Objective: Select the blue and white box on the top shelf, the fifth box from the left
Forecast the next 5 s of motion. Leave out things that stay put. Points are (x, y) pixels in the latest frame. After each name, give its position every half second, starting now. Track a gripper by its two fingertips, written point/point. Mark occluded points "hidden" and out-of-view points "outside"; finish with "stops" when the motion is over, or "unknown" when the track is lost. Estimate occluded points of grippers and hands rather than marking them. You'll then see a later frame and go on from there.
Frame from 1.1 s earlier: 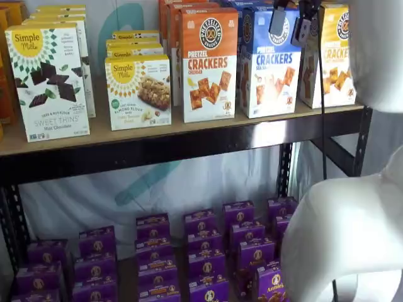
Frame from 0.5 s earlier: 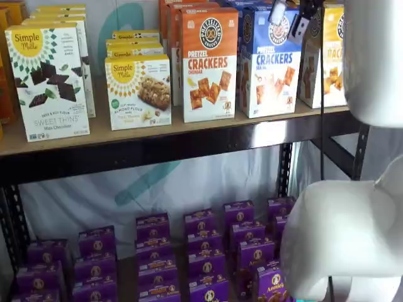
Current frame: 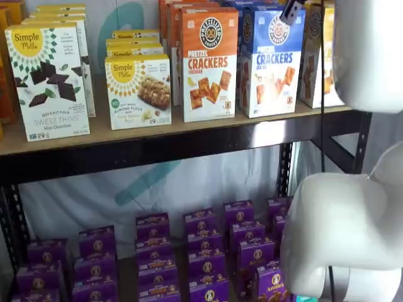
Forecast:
robot gripper: (269, 0)/(285, 23) (268, 0)/(281, 16) (266, 0)/(277, 16) (265, 0)/(274, 18) (265, 2)/(274, 22) (266, 6)/(275, 25) (268, 14)/(277, 30) (270, 21)/(279, 35) (271, 25)/(279, 36) (272, 27)/(279, 36) (272, 29)/(279, 37)

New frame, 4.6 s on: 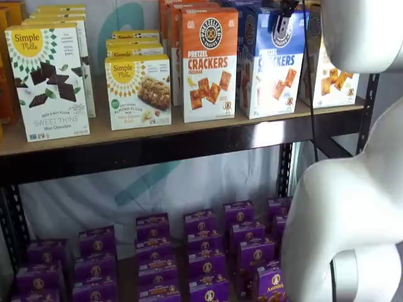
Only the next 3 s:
blue and white pretzel crackers box: (272, 62) (272, 62) (273, 63) (273, 63) (284, 70) (294, 76) (302, 82)
robot gripper: (272, 28)/(279, 36) (272, 29)/(279, 37) (272, 30)/(278, 38) (271, 31)/(278, 39) (283, 36)/(290, 44) (294, 40)/(302, 49) (303, 44)/(312, 53)

